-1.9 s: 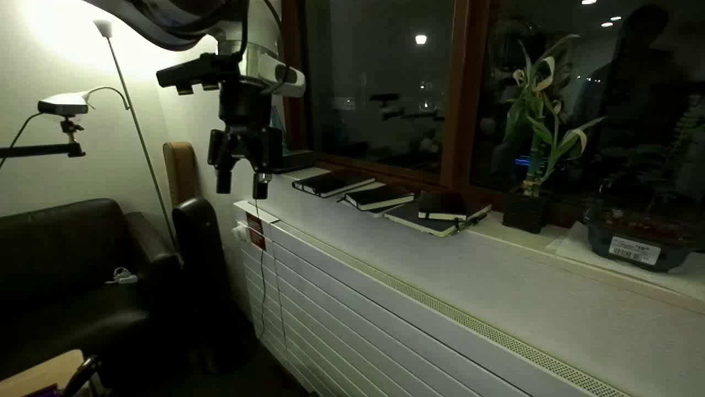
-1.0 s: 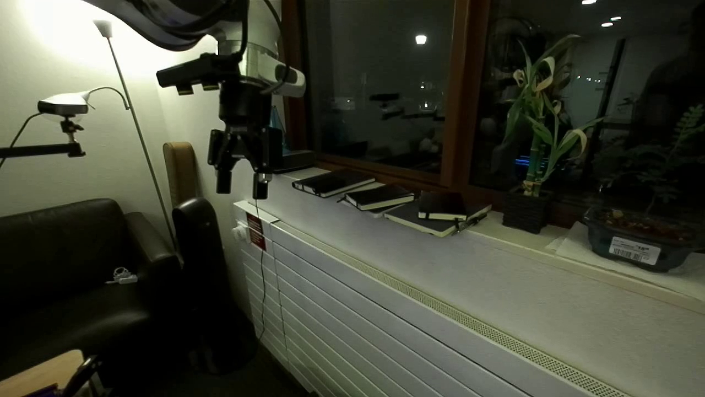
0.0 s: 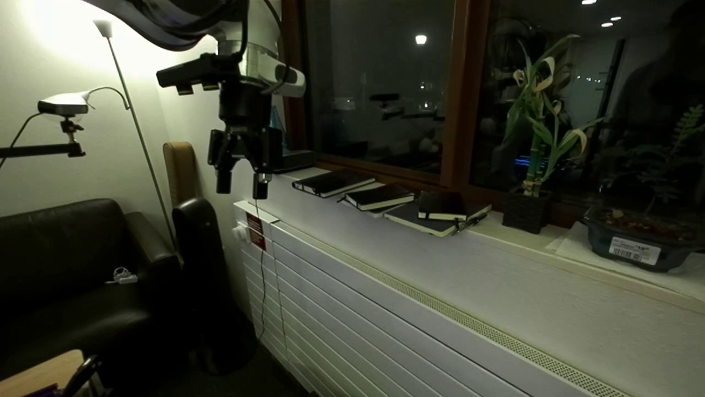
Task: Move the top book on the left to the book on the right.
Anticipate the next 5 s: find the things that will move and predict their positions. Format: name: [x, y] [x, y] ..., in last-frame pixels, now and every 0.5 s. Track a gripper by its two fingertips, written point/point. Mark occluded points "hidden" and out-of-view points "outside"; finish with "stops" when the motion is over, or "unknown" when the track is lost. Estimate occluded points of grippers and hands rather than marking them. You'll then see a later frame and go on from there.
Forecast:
gripper: [259, 199]/[226, 195] [259, 199]/[226, 195] [263, 188]/[228, 189] [271, 175]/[234, 190] [286, 170]/[256, 199] [289, 172]/[261, 200] [272, 159]/[245, 172] [267, 155]/[244, 158] [269, 157]/[246, 159] [269, 157]/[247, 159] [289, 156]/[266, 159]

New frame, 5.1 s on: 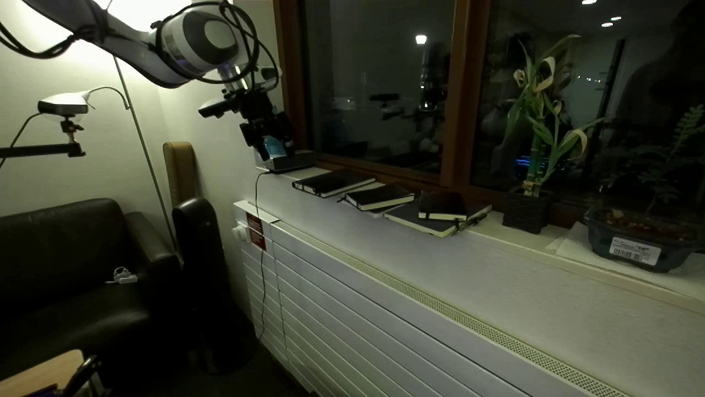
gripper: [292, 157]/[269, 160] [313, 172]/[293, 174] [323, 160]/[305, 158] [325, 157]/[309, 156] [329, 169]/[313, 167] [331, 170]/[312, 169] [331, 173]/[310, 172] [340, 175]/[318, 173] [337, 181]/[315, 176] stops

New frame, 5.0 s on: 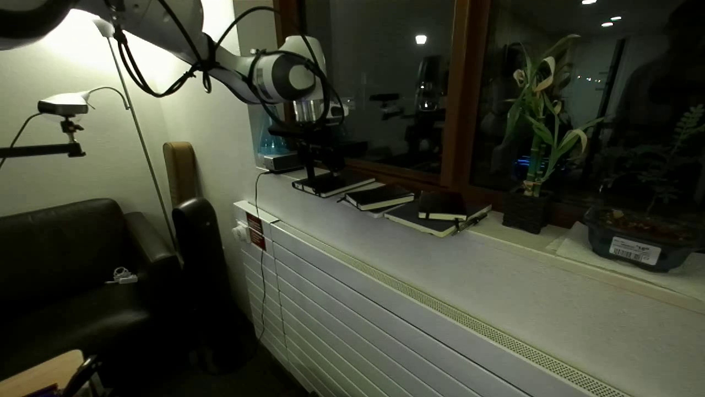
small black notebook: [333, 181] [333, 181] [327, 175] [322, 168] [316, 162] [331, 155] [347, 153] [360, 162] [368, 176] [368, 178] [376, 168]
gripper: [335, 185]/[314, 180] [335, 188]/[314, 183] [333, 189]/[316, 185] [332, 186]/[315, 182] [328, 166]/[311, 163] [337, 152]/[320, 149] [359, 154]/[343, 151] [381, 163]/[365, 159] [382, 183]/[366, 178] [381, 184]/[365, 179] [391, 172]/[375, 168]

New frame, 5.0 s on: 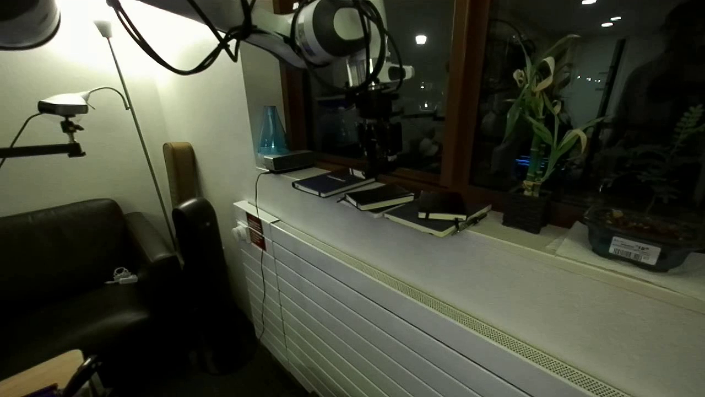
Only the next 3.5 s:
small black notebook: [376, 168] [385, 167] [393, 178] [394, 191] stops
gripper: [391, 172]/[375, 168] [402, 169]/[385, 165] [408, 167]/[388, 162] [406, 158]/[384, 154] [375, 141]/[354, 139] [336, 151]/[314, 149] [321, 159]/[298, 157] [321, 159]/[298, 157]

